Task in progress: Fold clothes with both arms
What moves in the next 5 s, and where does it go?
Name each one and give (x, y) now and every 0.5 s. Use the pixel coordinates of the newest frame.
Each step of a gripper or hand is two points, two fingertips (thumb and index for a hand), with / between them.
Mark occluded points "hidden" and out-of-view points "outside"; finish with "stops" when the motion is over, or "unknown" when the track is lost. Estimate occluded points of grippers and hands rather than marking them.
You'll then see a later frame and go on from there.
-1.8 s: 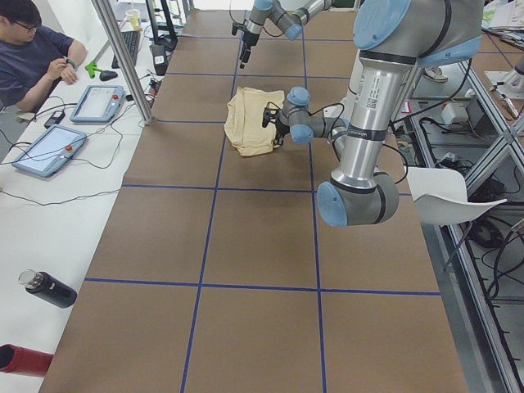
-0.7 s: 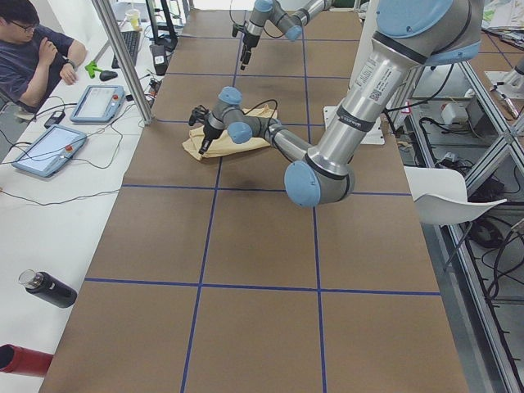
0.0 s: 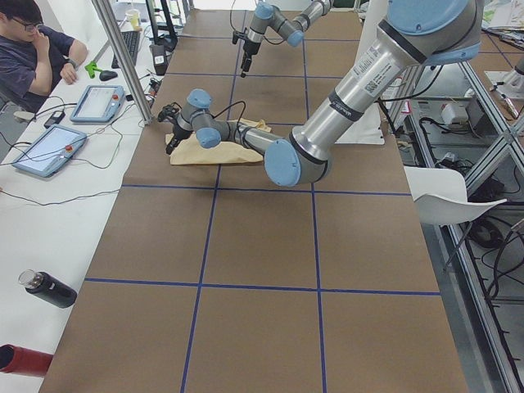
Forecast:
pale yellow shirt: (218, 143) (218, 143) (218, 143) (218, 143) (218, 143) (218, 143) (218, 143) (223, 137) (232, 131) (242, 127) (242, 127)
human hand on the left: (39, 32)/(36, 29) (49, 42)/(47, 42) (58, 52)/(59, 55) (65, 59)/(67, 64) stops
robot's left gripper: (169, 153)/(174, 148) (179, 160)/(190, 146) (184, 159)/(195, 146) stops
robot's right gripper: (242, 78)/(242, 70) (235, 98)/(238, 90) (236, 116)/(239, 108) (238, 120)/(241, 114) (239, 121)/(241, 116) (239, 121)/(241, 117) (240, 122)/(241, 119) (243, 116)/(243, 116) (260, 103)/(260, 102) (265, 105)/(266, 102) (256, 111)/(258, 99)

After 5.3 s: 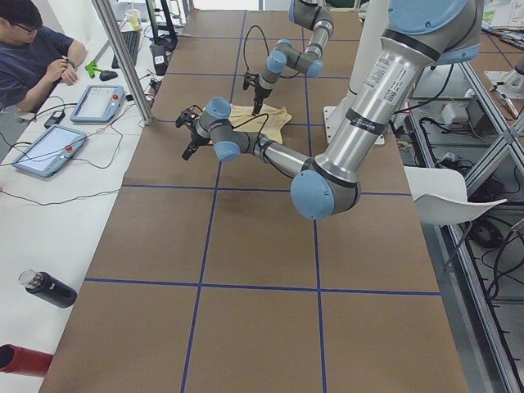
robot's right gripper: (253, 116)/(254, 102) (253, 116)/(254, 102) (252, 116)/(253, 102) (252, 118)/(253, 103) (251, 116)/(251, 101) (250, 112)/(250, 97) (252, 103)/(252, 88) (254, 99)/(253, 84) (238, 107)/(238, 93) (222, 111)/(223, 97) (212, 105)/(212, 90)

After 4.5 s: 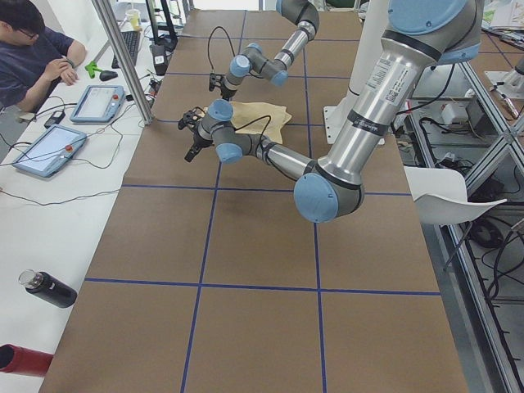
robot's left gripper: (188, 160)/(199, 147) (189, 161)/(200, 147) (190, 160)/(201, 146) (204, 150)/(213, 135) (243, 142)/(248, 125) (267, 146)/(268, 129) (272, 146)/(272, 136) (277, 145)/(277, 136) (278, 146)/(278, 137) (278, 147)/(278, 139) (279, 140)/(279, 140)
robot's right gripper: (223, 111)/(223, 97) (212, 105)/(213, 90) (207, 89)/(207, 74) (225, 86)/(224, 72) (256, 86)/(256, 76) (268, 93)/(269, 84) (270, 95)/(271, 85) (271, 95)/(271, 86) (271, 96)/(272, 86) stops

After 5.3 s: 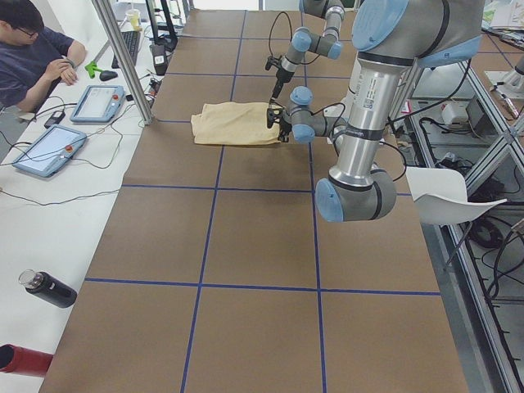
pale yellow shirt: (240, 124) (240, 124) (240, 124) (240, 124) (240, 124) (246, 123) (261, 118) (268, 119) (273, 122) (270, 122) (266, 123)
human hand on the left: (65, 60)/(70, 64) (65, 60)/(69, 64) (65, 60)/(69, 64) (65, 59)/(69, 64) (65, 59)/(69, 63) (65, 59)/(69, 63) (65, 59)/(69, 63) (65, 58)/(69, 63) (65, 57)/(70, 64) (61, 66)/(65, 71) (56, 75)/(59, 80)
robot's left gripper: (279, 140)/(279, 139) (279, 139)/(279, 139) (279, 140)/(279, 139) (279, 140)/(279, 139) (279, 140)/(279, 139) (280, 137)/(280, 136) (299, 116)/(299, 115) (316, 103)/(316, 103) (301, 117)/(301, 116) (271, 122)/(271, 122) (258, 128)/(258, 128)
robot's right gripper: (271, 104)/(274, 95) (276, 111)/(281, 104) (278, 117)/(284, 110) (280, 118)/(285, 113) (282, 119)/(282, 118) (280, 113)/(281, 113) (302, 95)/(302, 95) (316, 85)/(316, 85) (290, 98)/(290, 97) (266, 101)/(266, 100) (255, 108)/(255, 107)

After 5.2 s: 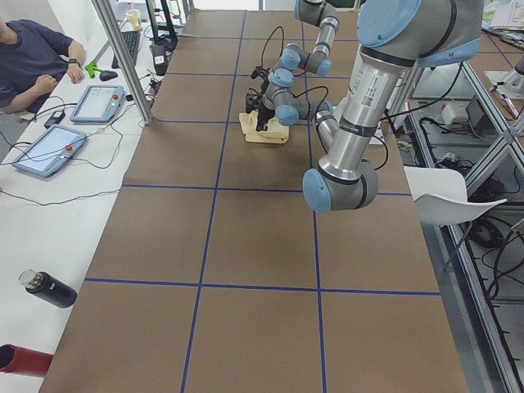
human hand on the left: (54, 79)/(57, 83) (50, 87)/(51, 92) (46, 96)/(45, 101) (43, 104)/(39, 110) (43, 104)/(39, 110) (43, 104)/(39, 110) (43, 104)/(39, 110) (43, 104)/(40, 109) (43, 103)/(40, 109) (53, 80)/(53, 86) (63, 59)/(66, 65)
robot's left gripper: (257, 130)/(257, 130) (255, 136)/(255, 133) (253, 141)/(254, 127) (242, 138)/(248, 123) (240, 139)/(247, 124) (240, 139)/(247, 124) (241, 139)/(247, 124) (240, 139)/(247, 124) (241, 140)/(248, 125) (234, 143)/(243, 128) (229, 148)/(239, 132)
robot's right gripper: (253, 109)/(253, 109) (249, 109)/(250, 107) (247, 109)/(250, 101) (255, 112)/(258, 103) (253, 124)/(255, 113) (229, 120)/(232, 108) (225, 118)/(228, 106) (225, 114)/(228, 102) (240, 76)/(240, 66) (259, 28)/(254, 19) (270, 14)/(265, 6)

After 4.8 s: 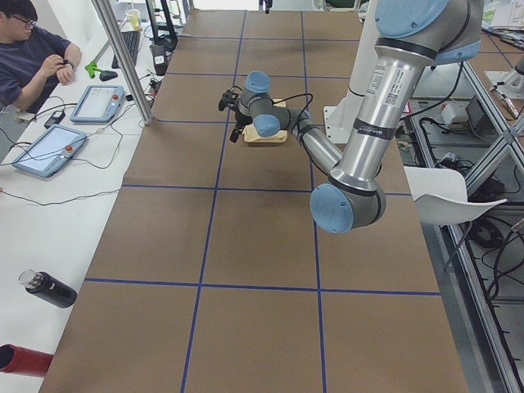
robot's left gripper: (233, 142)/(243, 127) (221, 175)/(233, 158) (215, 241)/(225, 217) (238, 282)/(248, 254) (246, 286)/(254, 256) stops
robot's right gripper: (266, 15)/(261, 7) (271, 14)/(267, 7) (273, 12)/(270, 5) stops

